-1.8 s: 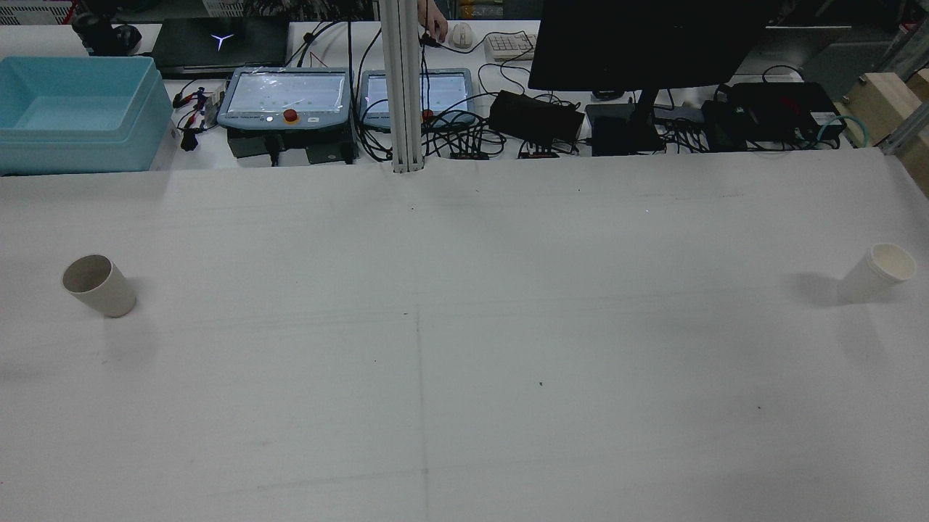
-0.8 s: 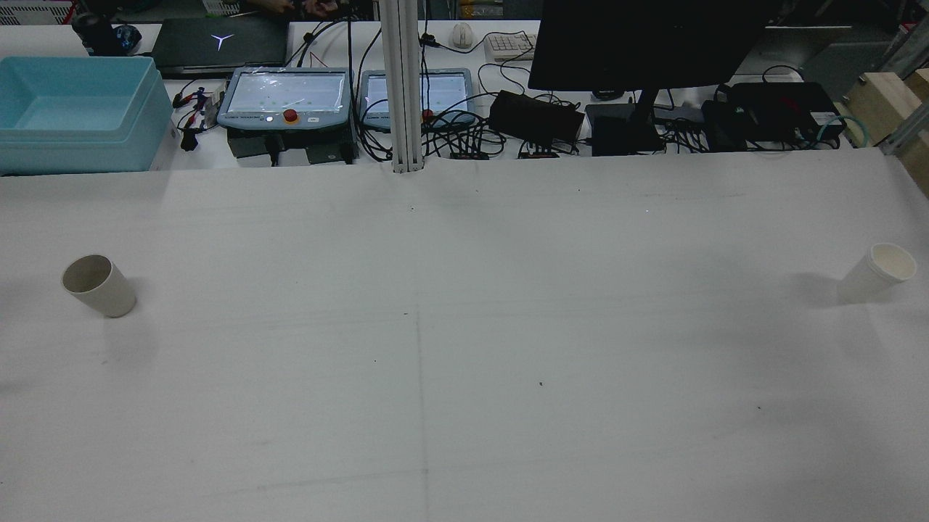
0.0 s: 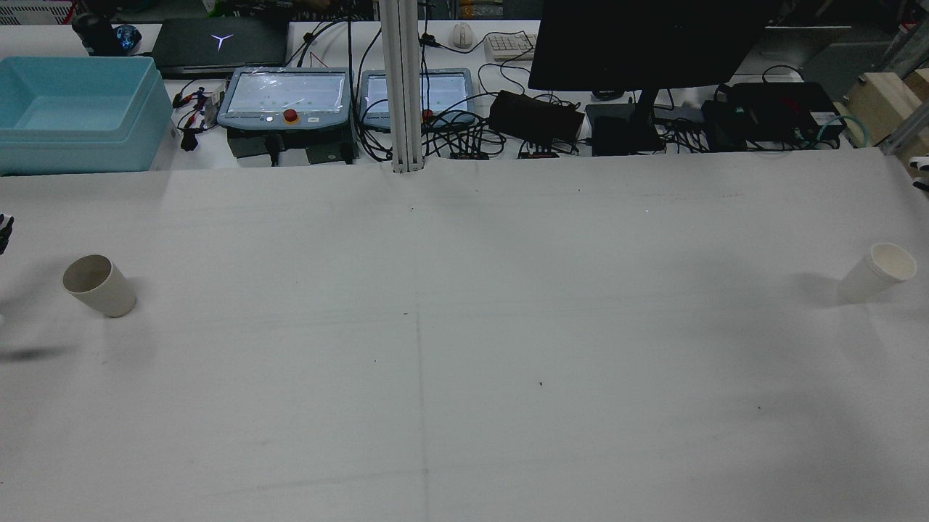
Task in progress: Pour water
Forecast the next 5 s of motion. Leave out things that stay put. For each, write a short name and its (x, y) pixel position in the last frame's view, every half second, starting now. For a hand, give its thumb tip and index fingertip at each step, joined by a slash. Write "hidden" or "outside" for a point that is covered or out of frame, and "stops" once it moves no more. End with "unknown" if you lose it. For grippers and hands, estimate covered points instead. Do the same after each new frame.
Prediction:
beige paper cup: (99, 286) (99, 286) (99, 286) (99, 286) (103, 284) (111, 272) (119, 258) (128, 245) stops
left robot hand: (1, 319)/(10, 216) (38, 315)/(48, 215) (79, 316)/(86, 220) (104, 311)/(109, 218) (113, 304)/(120, 215) (124, 289)/(136, 206) (135, 274)/(153, 195) (147, 259)/(170, 186) (148, 252)/(171, 180) stops

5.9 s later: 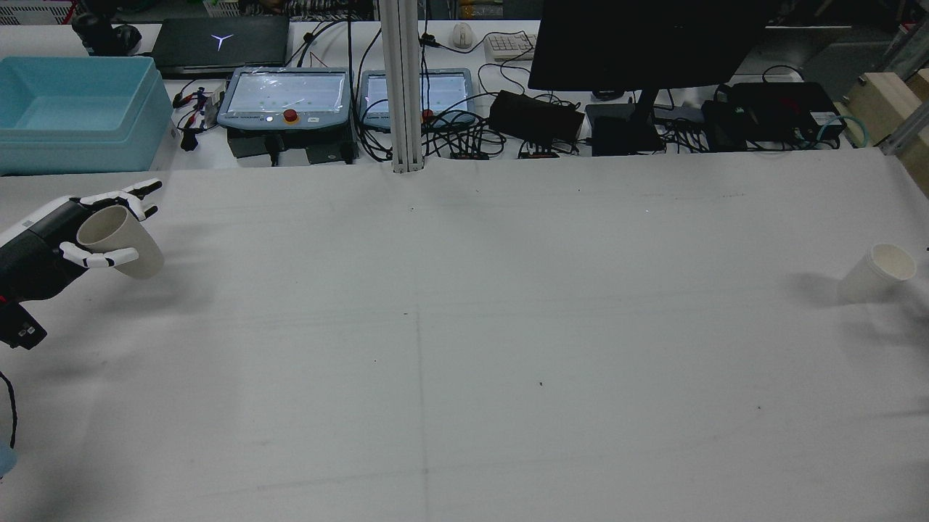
beige paper cup: (120, 241) (120, 241) (120, 239) (119, 241) (117, 241) (110, 244) (101, 248) stops
left robot hand: (138, 254)/(161, 183) (138, 252)/(163, 183) (138, 252)/(162, 181) (136, 252)/(161, 183) (133, 253)/(156, 182) (126, 256)/(151, 185) (118, 259)/(142, 188) stops
right robot hand: outside outside outside outside (911, 294)/(909, 215) (883, 298)/(879, 226) (863, 288)/(852, 233) (852, 282)/(838, 236) stops

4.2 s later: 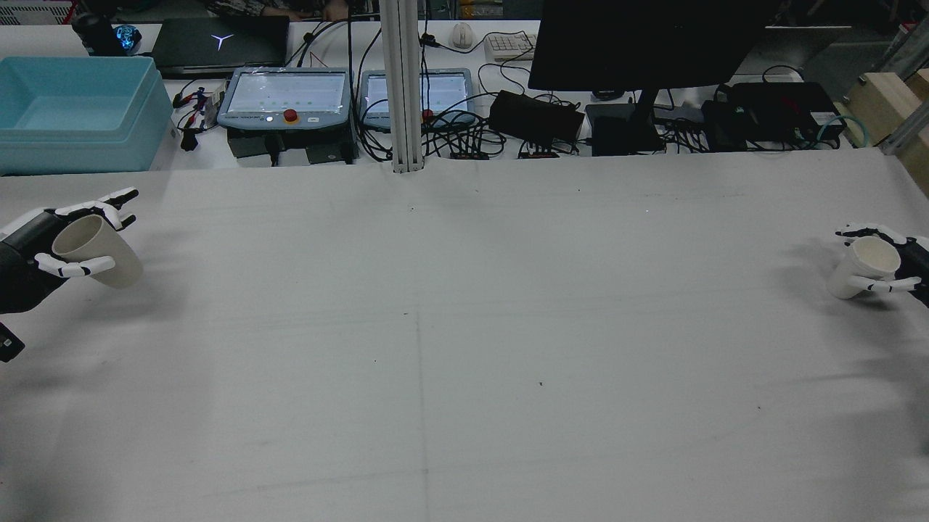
beige paper cup: (96, 249) (98, 248) (100, 248) (100, 248) (101, 247) (101, 247) (101, 246) (101, 246) (100, 246) (101, 245) (113, 240)
white paper cup: (864, 267) (865, 268) (866, 268) (866, 269) (866, 269) (865, 270) (865, 268) (865, 266) (866, 264) (874, 274) (887, 255)
left robot hand: (113, 262)/(138, 191) (115, 260)/(140, 189) (116, 260)/(141, 188) (116, 259)/(141, 188) (117, 259)/(142, 188) (117, 258)/(143, 187) (118, 258)/(143, 187) (118, 258)/(142, 187) (118, 258)/(141, 187) (119, 257)/(142, 186) (129, 252)/(153, 181)
right robot hand: (849, 280)/(835, 233) (850, 281)/(836, 233) (851, 281)/(837, 234) (859, 286)/(849, 231) (871, 294)/(868, 224) (883, 302)/(887, 217) (876, 298)/(877, 220) (860, 289)/(855, 227) (845, 280)/(836, 234) (847, 282)/(854, 243) (853, 254)/(868, 226)

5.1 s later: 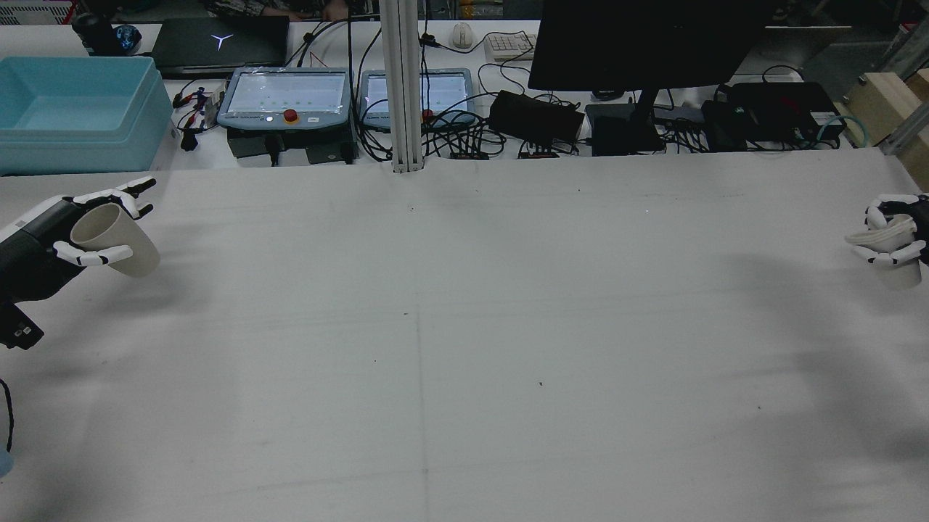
beige paper cup: (115, 239) (170, 220) (270, 235) (341, 246) (386, 247) (430, 248) (359, 234) (281, 219) (214, 234) (148, 249) (106, 266)
white paper cup: (888, 251) (898, 170) (870, 89) (780, 83) (653, 129) (526, 174) hidden hidden hidden hidden hidden
left robot hand: (131, 251)/(155, 180) (188, 233)/(210, 163) (290, 252)/(311, 182) (362, 265)/(383, 195) (406, 267)/(427, 199) (450, 270)/(471, 203) (378, 251)/(400, 185) (299, 232)/(323, 167) (232, 248)/(258, 178) (166, 265)/(194, 190) (123, 283)/(151, 205)
right robot hand: (853, 248)/(869, 222) (855, 165)/(878, 134) (818, 91)/(846, 51) (730, 92)/(752, 45) (611, 142)/(622, 92) (493, 191)/(492, 139) (686, 117)/(702, 73) (894, 36)/(928, 0) outside outside outside

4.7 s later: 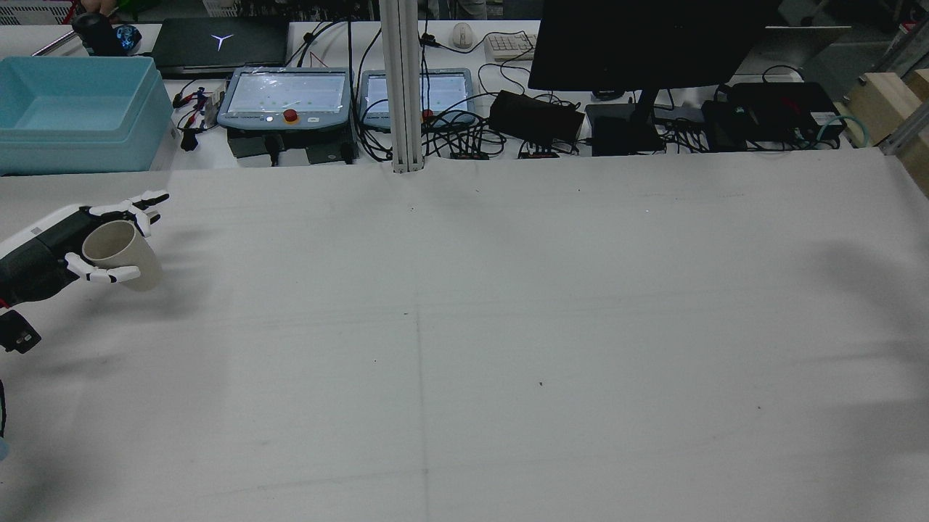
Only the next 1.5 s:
beige paper cup: (122, 255) (96, 273) (77, 280) (81, 272)
left robot hand: (139, 271)/(168, 194) (113, 290)/(140, 211) (95, 295)/(113, 211) (90, 291)/(95, 205)

